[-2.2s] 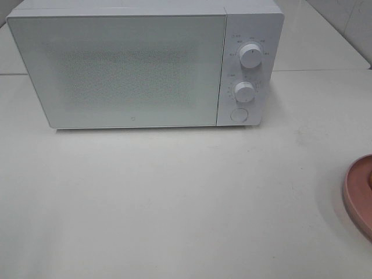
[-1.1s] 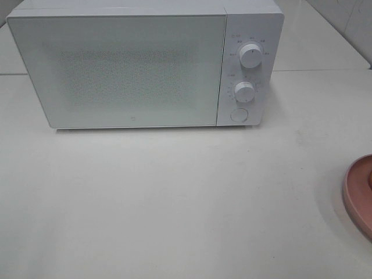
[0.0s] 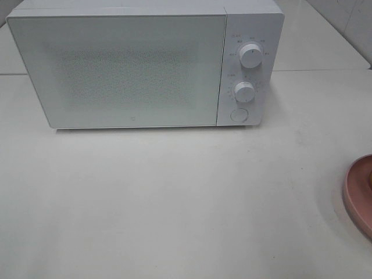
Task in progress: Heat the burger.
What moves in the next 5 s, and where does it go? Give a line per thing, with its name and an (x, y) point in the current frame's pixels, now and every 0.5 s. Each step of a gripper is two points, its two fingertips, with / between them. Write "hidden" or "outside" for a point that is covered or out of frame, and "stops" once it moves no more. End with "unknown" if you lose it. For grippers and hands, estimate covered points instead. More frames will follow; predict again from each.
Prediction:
black robot gripper: outside outside outside (317, 84)/(366, 80) (282, 111)/(334, 107) (260, 114)/(312, 111) (249, 108)/(295, 108) (260, 107)/(279, 111) (259, 127)/(260, 132) (252, 130)/(254, 135) (247, 132)/(248, 137)

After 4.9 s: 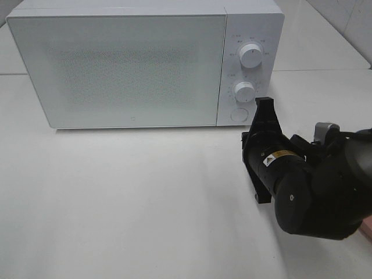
white microwave door: (124, 73) (124, 73) (124, 73) (124, 73) (124, 73) (124, 73) (124, 75) (109, 93) (76, 122) (48, 137) (42, 138)
black robot gripper: (248, 133)/(248, 137) (245, 128)/(246, 133) (243, 119)/(244, 124) (243, 117)/(244, 122) (243, 115)/(244, 120) (241, 113)/(242, 118) (238, 113)/(239, 117) (237, 113)/(237, 117) (237, 113)/(237, 117) (238, 111)/(238, 116) (238, 107)/(239, 113)

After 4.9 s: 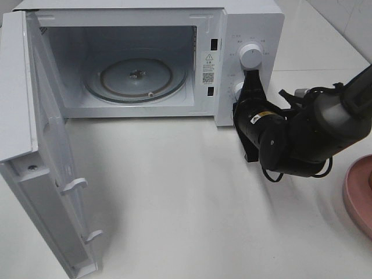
black robot gripper: (238, 105)/(239, 110) (234, 115)/(236, 120) (233, 134)/(241, 138) (245, 167)/(267, 169) (291, 190)/(318, 187) (323, 199)/(351, 194) (324, 209)/(350, 201) (326, 212)/(348, 203) (317, 219)/(337, 208) (319, 223)/(363, 212) (330, 222)/(367, 212)

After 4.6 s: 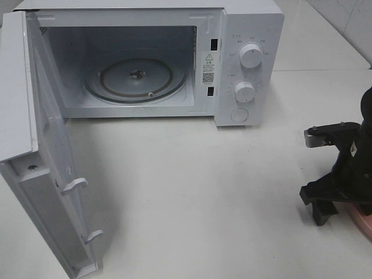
pink plate: (371, 199) (371, 197) (371, 195) (371, 192) (371, 184) hidden (369, 167) (351, 165) (311, 168) (287, 169) (267, 170)
burger: hidden hidden hidden hidden hidden hidden hidden (344, 136) (299, 147) (260, 148) (237, 152)
black robot gripper: (320, 224)/(368, 213) (333, 222)/(367, 211) (346, 220)/(367, 210) (357, 217)/(367, 207) (360, 210)/(369, 197) (359, 207)/(367, 190) (350, 200)/(359, 181) (342, 195)/(349, 173) (325, 190)/(332, 165) (300, 189)/(304, 163) (283, 188)/(284, 163)

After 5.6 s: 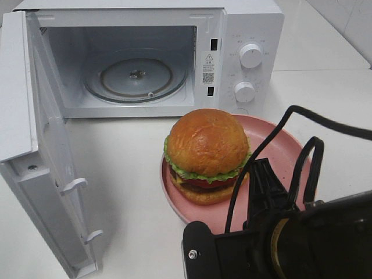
pink plate: (238, 173) (220, 164) (216, 155) (212, 146) (211, 140) (210, 134) (205, 127) (184, 119) (169, 110) (155, 100) (146, 92)
burger: (207, 156) (191, 148) (189, 139) (188, 131) (188, 125) (189, 120) (185, 114) (163, 107) (148, 98) (135, 89) (125, 81)
black robot gripper: (260, 186)/(259, 161) (246, 169)/(244, 145) (246, 155)/(243, 132) (245, 141)/(241, 119) (246, 134)/(243, 112) (247, 126)/(244, 105) (243, 118)/(240, 98) (215, 110)/(211, 90) (196, 99)/(192, 80) (179, 87)/(176, 69) (167, 79)/(165, 62)

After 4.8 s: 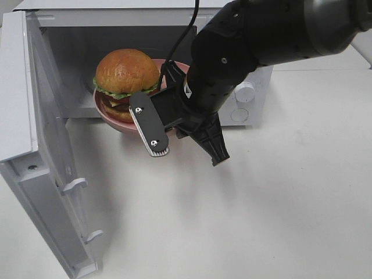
pink plate: (147, 96) (143, 87) (139, 80) (134, 73) (130, 72) (128, 76) stops
burger: (128, 85) (121, 74) (116, 65) (113, 58) (109, 56) (112, 60) stops
black robot gripper: (171, 81)/(168, 64) (162, 76)/(159, 60) (155, 72)/(152, 58) (149, 69)/(147, 56) (144, 70)/(142, 57) (141, 77)/(140, 63) (133, 99)/(137, 62) (157, 114)/(166, 73) (180, 129)/(195, 84) (203, 144)/(224, 94) (252, 174)/(278, 127)

